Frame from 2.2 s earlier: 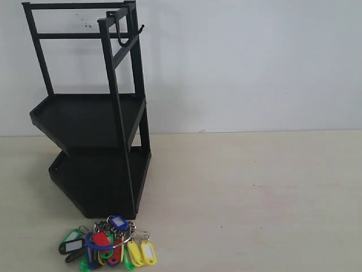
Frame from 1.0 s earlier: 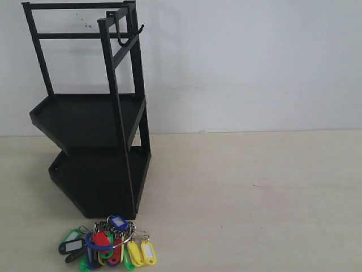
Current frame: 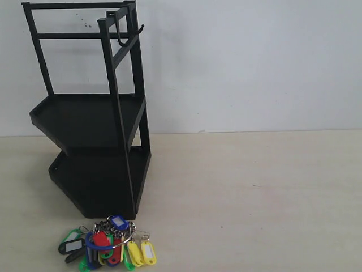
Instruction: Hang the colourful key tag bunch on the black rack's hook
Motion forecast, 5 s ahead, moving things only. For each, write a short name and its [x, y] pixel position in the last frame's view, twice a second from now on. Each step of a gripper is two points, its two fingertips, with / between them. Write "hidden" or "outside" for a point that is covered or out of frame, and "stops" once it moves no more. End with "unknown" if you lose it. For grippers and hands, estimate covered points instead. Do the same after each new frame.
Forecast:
colourful key tag bunch: [107, 244] [107, 244] [107, 244] [107, 244] [107, 244] [107, 243] [108, 241] [109, 240] [111, 235] [114, 211] [118, 186]
robot's right gripper: outside [285, 177]/[285, 176] [175, 224]/[175, 224] [120, 242]/[120, 242] [97, 264]/[103, 234] [90, 268]/[95, 241] [103, 251]/[109, 226] [103, 256]/[109, 232] [97, 217]/[97, 215] [74, 201]/[76, 200] [94, 160]/[97, 158]

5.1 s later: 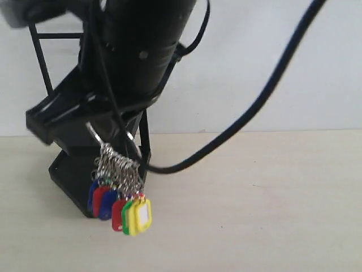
colourful key tag bunch: [118, 181] [160, 125] [198, 80] [212, 90] [205, 110] [181, 101] [156, 92] [138, 92] [141, 96] [142, 100] [136, 101]
robot's right gripper: [103, 135]/[105, 134] [232, 10]/[235, 9] [209, 40]/[211, 39] [195, 36]/[198, 35] [195, 74]/[197, 74] [170, 56]/[172, 56] [145, 50]/[147, 50] [142, 44]/[144, 44] [133, 48]/[135, 48] [129, 58]/[146, 54] [125, 44]/[157, 38]

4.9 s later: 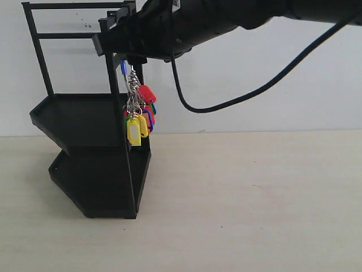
robot's right gripper: [121, 52]/[152, 45] [221, 37]/[223, 36] outside outside outside outside outside outside outside outside outside

